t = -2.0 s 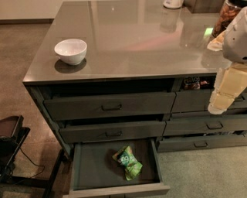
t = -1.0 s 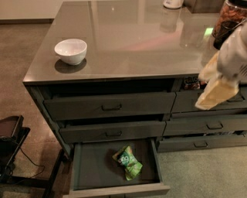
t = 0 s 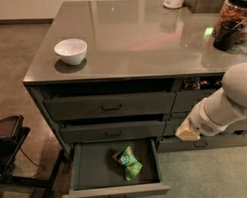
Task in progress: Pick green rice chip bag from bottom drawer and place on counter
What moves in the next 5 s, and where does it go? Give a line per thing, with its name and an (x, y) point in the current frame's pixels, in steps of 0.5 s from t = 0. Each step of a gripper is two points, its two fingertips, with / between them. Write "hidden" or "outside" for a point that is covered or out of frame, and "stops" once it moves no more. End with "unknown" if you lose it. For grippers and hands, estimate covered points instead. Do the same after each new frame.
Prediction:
robot gripper: (183, 139)/(176, 134) (177, 154)/(171, 149) (164, 171)/(161, 166) (162, 168)/(159, 164) (159, 170)/(156, 165) (153, 171)/(150, 166) (144, 170)/(142, 165) (142, 170)/(141, 165) (137, 168)/(136, 164) (135, 169)/(134, 165) (133, 169)/(132, 165)

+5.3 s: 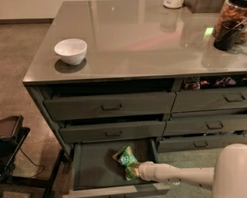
robot gripper: (132, 170)/(130, 166) (129, 170)/(129, 166) (123, 173)/(132, 162) (117, 177)/(136, 158) (115, 177)/(135, 156) (115, 176)/(135, 156) (117, 174)/(134, 158) (120, 171)/(132, 159) (121, 170)/(131, 160) (123, 168)/(128, 162) (123, 167)/(127, 162)

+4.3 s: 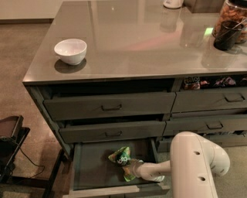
green rice chip bag: (125, 163) (124, 163) (123, 160) (123, 161) (123, 161) (125, 162) (127, 156) (127, 144) (125, 136) (127, 134) (133, 131)
robot gripper: (123, 168)/(129, 162) (123, 168)/(128, 162) (123, 165)/(127, 159) (123, 165)/(126, 159) (124, 166)/(126, 159) (126, 167)/(128, 160) (129, 162)/(131, 154) (130, 149)/(132, 141) (129, 141)/(130, 133) (131, 139)/(132, 130) (137, 135)/(138, 125)

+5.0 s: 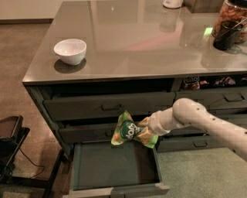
green rice chip bag: (133, 131) (139, 121) (140, 104) (140, 103) (140, 84) (141, 66) (136, 62) (129, 53) (123, 41) (123, 36) (124, 37)
robot gripper: (137, 135)/(138, 125) (144, 126)/(145, 116) (147, 111)/(147, 99) (146, 110)/(146, 98) (148, 92)/(148, 78) (149, 74)/(150, 59) (144, 69)/(143, 55) (135, 60)/(134, 46) (130, 47)/(129, 35) (128, 42)/(128, 30) (127, 41)/(128, 29)

